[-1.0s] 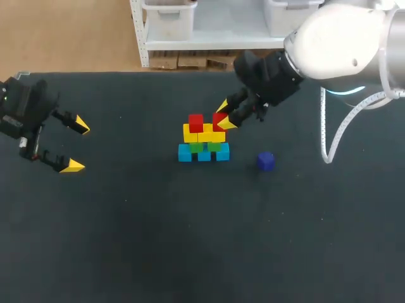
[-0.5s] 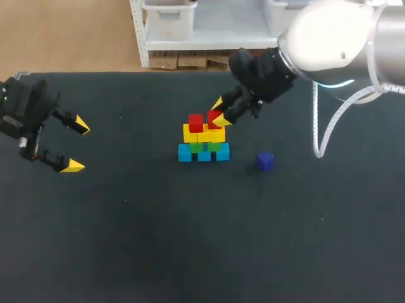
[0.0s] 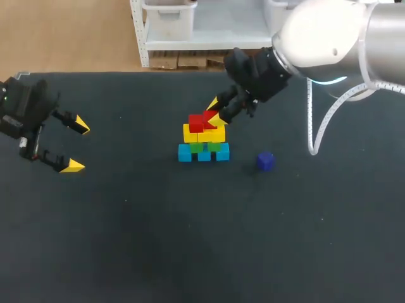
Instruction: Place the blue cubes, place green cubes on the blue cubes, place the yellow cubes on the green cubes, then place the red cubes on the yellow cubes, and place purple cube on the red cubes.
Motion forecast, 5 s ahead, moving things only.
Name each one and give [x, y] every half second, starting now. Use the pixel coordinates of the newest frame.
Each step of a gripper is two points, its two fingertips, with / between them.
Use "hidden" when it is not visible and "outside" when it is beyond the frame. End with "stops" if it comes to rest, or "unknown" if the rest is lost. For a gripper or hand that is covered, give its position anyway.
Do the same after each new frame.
purple cube: [266, 161] [266, 161] [266, 161] [266, 161] [266, 161] [266, 161] [266, 161] [266, 161] [266, 161] [262, 155] [256, 142]
robot's right gripper: [211, 122]/[210, 113] [211, 124]/[210, 115] [211, 124]/[210, 115] [212, 125]/[211, 113] [218, 124]/[215, 99] [264, 144]/[251, 117] [281, 158]/[262, 131] [284, 168]/[264, 142] [278, 166]/[263, 148] [268, 162]/[260, 153] [261, 146]/[254, 138]

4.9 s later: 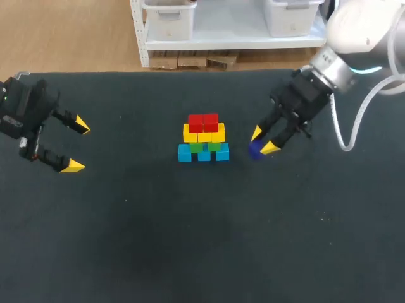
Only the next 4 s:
purple cube: [258, 149] [247, 113] [216, 107] [206, 107] [204, 111] stops
robot's right gripper: [261, 152]/[254, 143] [250, 115]/[247, 106] [218, 110]/[217, 99] [207, 110]/[207, 100] [205, 113]/[205, 104] stops

